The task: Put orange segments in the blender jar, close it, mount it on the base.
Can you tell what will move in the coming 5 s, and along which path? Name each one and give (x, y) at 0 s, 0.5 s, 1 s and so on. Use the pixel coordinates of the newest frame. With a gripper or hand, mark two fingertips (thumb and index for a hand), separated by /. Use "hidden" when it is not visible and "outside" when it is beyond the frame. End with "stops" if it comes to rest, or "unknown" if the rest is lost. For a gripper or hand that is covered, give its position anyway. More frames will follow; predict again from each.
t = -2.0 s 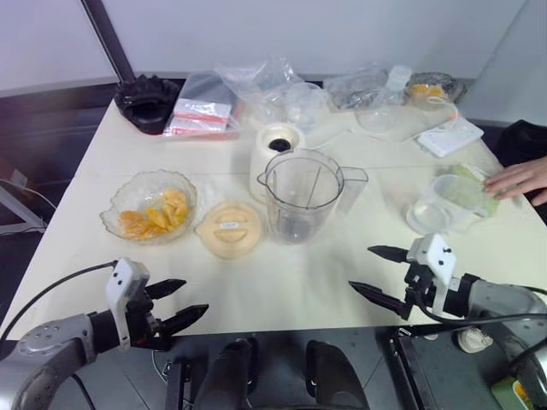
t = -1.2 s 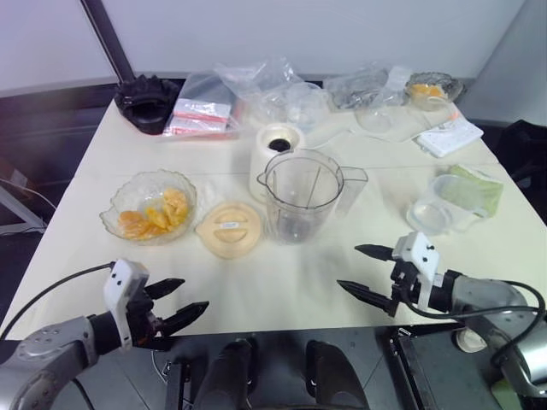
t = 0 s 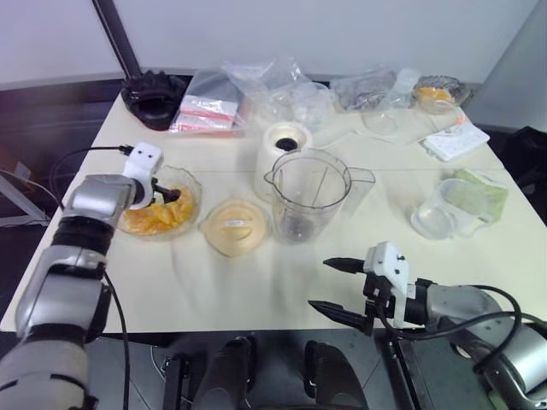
orange segment: (176, 204) (177, 203) (183, 199) (179, 197) (174, 203) (174, 203) (174, 203) (174, 201) (173, 196) stops
left gripper: (180, 194)/(162, 187) (195, 202)/(174, 191) (190, 201)/(176, 192) (173, 193)/(163, 187) (164, 192)/(145, 180) (185, 196)/(160, 182) (194, 200)/(175, 188) (186, 202)/(173, 192) (171, 196)/(163, 187) (161, 185)/(148, 176) (182, 195)/(163, 185)
right gripper: (308, 302)/(323, 262) (311, 300)/(327, 262) (309, 295)/(328, 257) (310, 292)/(328, 254) (312, 283)/(330, 246) (315, 281)/(333, 245) (319, 276)/(338, 239) (318, 274)/(338, 237) (316, 273)/(335, 235) (315, 273)/(333, 236) (313, 273)/(332, 238)

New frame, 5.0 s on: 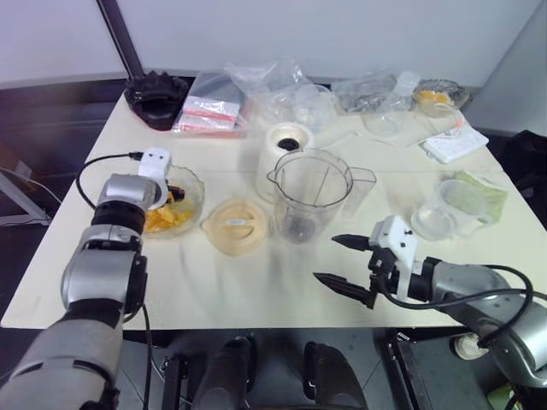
orange segment: (172, 194) (172, 194) (170, 193) (167, 193) (163, 170) (158, 132) (177, 94) (291, 108) (318, 169) (311, 216) (308, 215)
left gripper: (184, 196)/(164, 185) (185, 199)/(167, 190) (172, 199)/(163, 191) (166, 199)/(160, 192) (165, 175)/(159, 169) (166, 137)/(161, 131) (191, 97)/(187, 91) (302, 113)/(297, 105) (327, 177)/(321, 167) (330, 179)/(324, 144) (314, 193)/(302, 152)
right gripper: (313, 273)/(332, 238) (318, 275)/(338, 242) (317, 272)/(338, 238) (317, 271)/(337, 237) (325, 264)/(346, 229) (339, 252)/(362, 217) (351, 240)/(377, 205) (359, 237)/(389, 204) (359, 239)/(390, 207) (362, 242)/(394, 212) (440, 239)/(487, 230)

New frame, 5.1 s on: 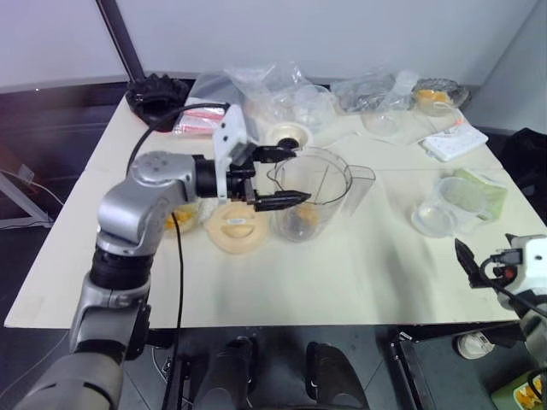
clear plastic measuring cup: (448, 207) (444, 206) (437, 204) (435, 201) (439, 183) (413, 118) (371, 108) (348, 108) (339, 116) (334, 123) (369, 120)
left gripper: (311, 196)/(297, 154) (314, 207)/(296, 164) (309, 209)/(290, 168) (302, 206)/(282, 166) (281, 198)/(260, 162) (250, 183)/(231, 150) (246, 181)/(225, 150) (243, 182)/(222, 153) (244, 182)/(223, 154) (246, 182)/(224, 154) (255, 184)/(236, 154)
right gripper: (456, 238)/(506, 234) (466, 222)/(506, 219) (462, 217)/(493, 212) (458, 209)/(478, 203) (459, 184)/(469, 180) (445, 113)/(454, 106) (403, 90)/(409, 81) (373, 79)/(381, 69) (360, 77)/(368, 67) (354, 84)/(360, 73) (396, 99)/(404, 89)
human hand: outside (532, 134)/(540, 140) (534, 106)/(540, 115) outside outside outside outside outside outside outside outside

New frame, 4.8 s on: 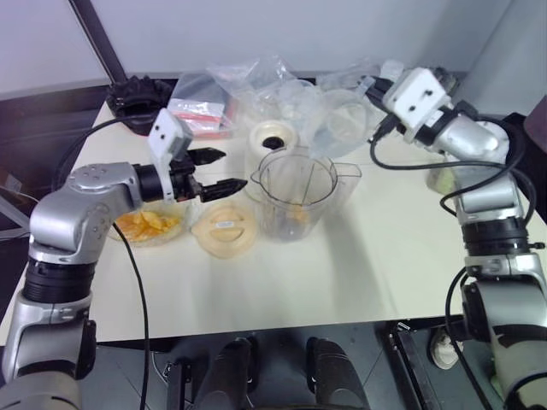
orange segment: (297, 214) (297, 214) (292, 212) (292, 212) (292, 212) (292, 212) (292, 212) (305, 214) (310, 215) stops
clear plastic measuring cup: (338, 124) (415, 115) (436, 190) (435, 199) (433, 208) (432, 209) (431, 210) (444, 218) (450, 221) stops
peach blender lid: (225, 230) (225, 230) (225, 230) (225, 230) (225, 230) (225, 230) (225, 230) (233, 229) (238, 228) (241, 221) (252, 179)
clear blender jar: (297, 194) (297, 194) (297, 194) (297, 194) (297, 194) (297, 194) (297, 194) (309, 195) (314, 195) stops
left gripper: (248, 181)/(227, 154) (266, 189)/(250, 155) (272, 196)/(254, 163) (272, 198)/(254, 166) (273, 200)/(255, 168) (269, 202)/(250, 172) (248, 200)/(230, 173) (245, 219)/(238, 190) (247, 233)/(245, 207) (247, 227)/(246, 210) (258, 185)/(257, 167)
right gripper: (361, 88)/(367, 77) (450, 115)/(459, 108) (462, 196)/(471, 190) (459, 208)/(468, 203) (456, 221)/(466, 216) (445, 226)/(471, 225) (434, 231)/(479, 238) (419, 264)/(455, 260) (393, 254)/(425, 236) (368, 231)/(399, 204) (364, 224)/(396, 200)

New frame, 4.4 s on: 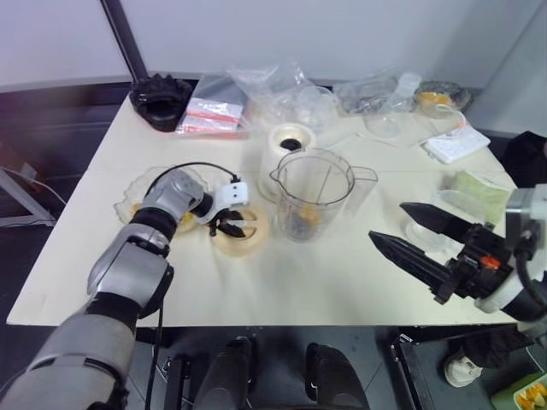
peach blender lid: (238, 229) (250, 187) (261, 146) (277, 123) (303, 142) (321, 164) (316, 177) (313, 178) (312, 179) (316, 180) (316, 181)
left gripper: (245, 236)/(244, 219) (256, 193)/(255, 176) (267, 151)/(265, 133) (282, 128)/(279, 110) (307, 146)/(307, 130) (325, 166)/(328, 152) (320, 180)/(323, 166) (316, 182)/(319, 167) (315, 182)/(317, 168) (321, 181)/(321, 167) (328, 183)/(322, 161)
right gripper: (368, 232)/(400, 205) (365, 226)/(397, 200) (362, 219)/(394, 196) (356, 214)/(388, 196) (351, 216)/(386, 201) (346, 215)/(383, 203) (347, 214)/(384, 206) (344, 206)/(379, 198) (344, 197)/(366, 191) (349, 197)/(362, 194) (349, 197)/(363, 195)

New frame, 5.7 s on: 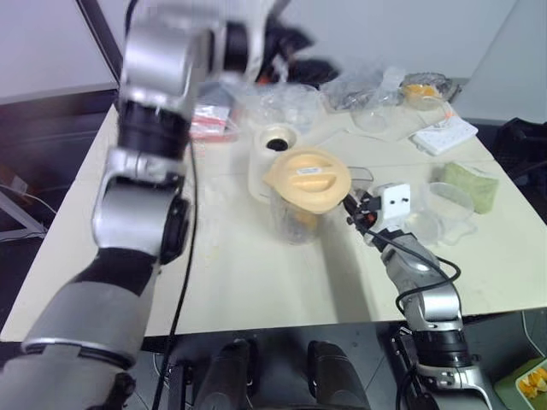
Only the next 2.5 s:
orange segment: (306, 218) (348, 113) (304, 104) (287, 114) (286, 126) (286, 129)
peach blender lid: (309, 179) (354, 47) (310, 21) (289, 31) (283, 47) (280, 51)
clear blender jar: (309, 198) (353, 82) (308, 71) (289, 82) (284, 94) (283, 97)
left gripper: (339, 73)/(314, 42) (257, 157)/(231, 129) (217, 178)/(186, 158) (218, 183)/(186, 165) (228, 179)/(196, 163) (237, 180)/(206, 164)
right gripper: (344, 196)/(358, 190) (399, 74)/(412, 68) (349, 60)/(360, 56) (328, 70)/(339, 66) (324, 84)/(336, 78) (325, 121)/(347, 108)

